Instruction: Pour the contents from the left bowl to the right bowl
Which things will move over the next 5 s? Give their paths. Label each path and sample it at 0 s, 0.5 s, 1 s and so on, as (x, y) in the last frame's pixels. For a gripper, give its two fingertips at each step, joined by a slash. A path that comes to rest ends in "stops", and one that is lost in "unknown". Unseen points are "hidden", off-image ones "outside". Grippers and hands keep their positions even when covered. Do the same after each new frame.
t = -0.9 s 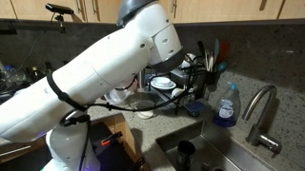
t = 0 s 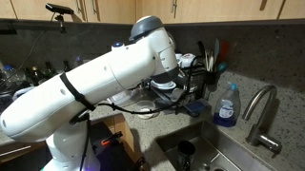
gripper: (124, 83)/(124, 82) (124, 86)/(123, 85) (125, 91)/(125, 91) (125, 94)/(124, 94) (125, 93)/(125, 93) (126, 93)/(126, 93) (126, 91)/(126, 91) (125, 90)/(125, 90) (125, 90)/(124, 89) (127, 89)/(123, 84) (124, 83)/(119, 77)

